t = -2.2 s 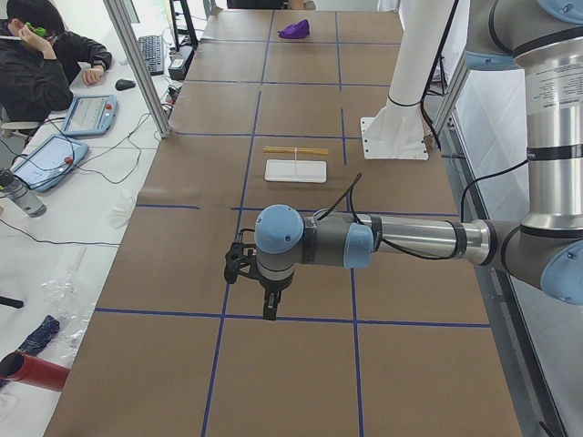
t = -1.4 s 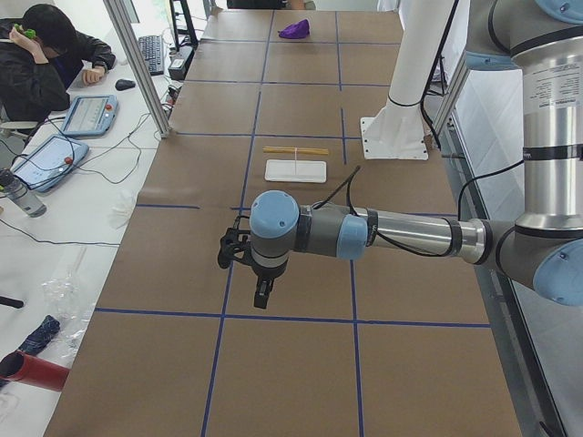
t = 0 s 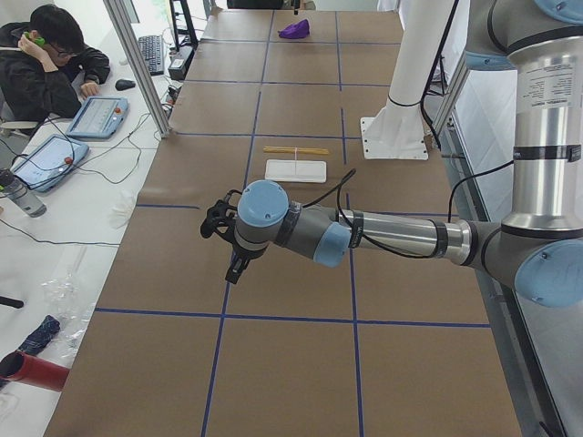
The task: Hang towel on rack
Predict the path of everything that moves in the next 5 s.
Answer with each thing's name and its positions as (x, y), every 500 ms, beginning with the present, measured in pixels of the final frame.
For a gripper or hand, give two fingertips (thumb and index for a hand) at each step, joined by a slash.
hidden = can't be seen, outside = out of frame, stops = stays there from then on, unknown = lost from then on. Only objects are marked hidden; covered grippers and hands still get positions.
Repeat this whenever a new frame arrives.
purple towel: (295, 30) (295, 30) (295, 30) (295, 30) (295, 30) (294, 31) (292, 31) (287, 35) (277, 45) (266, 54) (259, 66)
green-handled stick: (16, 46) (19, 42) (21, 38) (25, 36) (28, 36) stops
left gripper: (230, 282)/(233, 279) (230, 281)/(233, 277) (230, 280)/(232, 276) (230, 279)/(232, 276) (230, 279)/(232, 275) (229, 278)/(232, 274) (228, 277)/(231, 273) (227, 264)/(230, 261) (225, 226)/(228, 223) (224, 188)/(226, 185) (229, 148)/(232, 145)
right gripper: (295, 15)/(297, 14) (298, 17)/(301, 16) (302, 20)/(306, 19) (304, 21)/(308, 20) (305, 21)/(308, 20) (301, 20)/(304, 20) (297, 20)/(299, 19) (290, 21)/(293, 21) (279, 26)/(281, 26) (267, 32)/(269, 32) (260, 39)/(262, 39)
hand on the left: (30, 39)/(24, 34) (34, 36)/(28, 30) (38, 32)/(32, 26) (43, 29)/(37, 23) (49, 28)/(43, 21) (49, 27)/(42, 20) (47, 27)/(39, 21) (46, 27)/(38, 21) (49, 28)/(40, 21) stops

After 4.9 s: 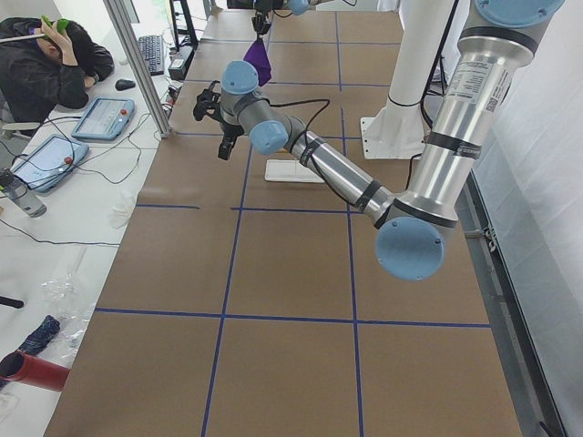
purple towel: (258, 62) (263, 77) hidden hidden hidden hidden (285, 90) (285, 92) (286, 95) (286, 98) (286, 108)
left gripper: (222, 159)/(225, 156) (251, 113)/(254, 111) (265, 102)/(268, 100) (273, 97)/(277, 96) (277, 96)/(281, 94) (281, 94)/(285, 92) (268, 97)/(272, 95) (270, 97)/(274, 96) (275, 97)/(279, 96) (280, 97)/(283, 96) (280, 98)/(283, 97)
right gripper: (259, 36)/(261, 36) (263, 49)/(265, 49) (273, 58)/(276, 58) (280, 63)/(283, 63) (283, 63)/(286, 63) (286, 64)/(289, 64) (286, 62)/(289, 62) (287, 63)/(290, 63) (288, 65)/(291, 65) (290, 67)/(293, 67) (289, 68)/(295, 69)

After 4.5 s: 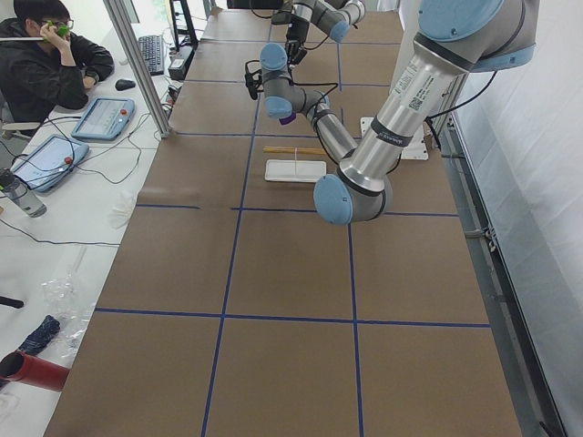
purple towel: (286, 97) (286, 107) (287, 117) (286, 126) (283, 135) (280, 150) (276, 164) stops
green-handled stick: (34, 37) (32, 37) (30, 37) (29, 38) (31, 39) (36, 40) (40, 42) (46, 46) (51, 51) stops
left gripper: (280, 97)/(283, 96) (280, 98)/(283, 97) (281, 99)/(283, 98) (280, 104)/(282, 104) (276, 120)/(278, 119) (272, 143)/(274, 141) (268, 166)/(270, 164) (261, 184)/(262, 182) (252, 202)/(254, 199) (247, 232)/(249, 228) (247, 287)/(249, 282)
right gripper: (290, 66)/(292, 66) (289, 68)/(295, 69) (289, 70)/(297, 72) (287, 71)/(297, 73) (284, 67)/(293, 70) (280, 59)/(287, 61) (276, 51)/(280, 53) (274, 41)/(277, 42) (273, 30)/(276, 30) (272, 23)/(275, 23) outside
hand on the left: (55, 31)/(47, 25) (53, 33)/(51, 29) (52, 36)/(55, 33) (51, 38)/(57, 36) (55, 42)/(62, 41) (67, 50)/(75, 49) (78, 57)/(88, 58) (84, 58)/(93, 59) (88, 58)/(97, 59) stops
hand on the right: (82, 82)/(86, 89) (81, 82)/(84, 89) (79, 82)/(83, 89) (78, 82)/(82, 89) (79, 78)/(83, 85) (82, 67)/(88, 72) (85, 56)/(93, 59) (88, 59)/(93, 63) (90, 63)/(91, 70) stops

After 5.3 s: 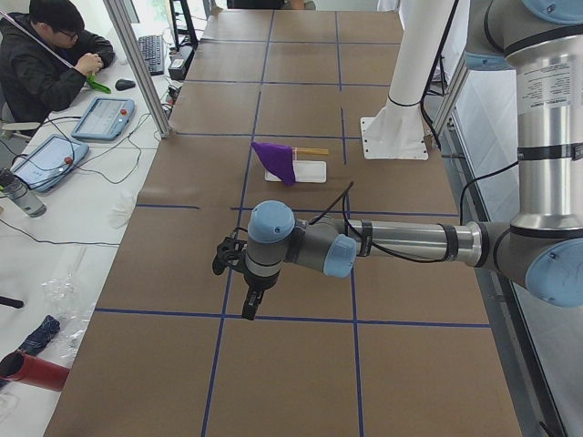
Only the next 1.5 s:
left gripper: (248, 320)/(250, 315) (253, 318)/(254, 313) (258, 319)/(260, 315) (264, 328)/(266, 323)

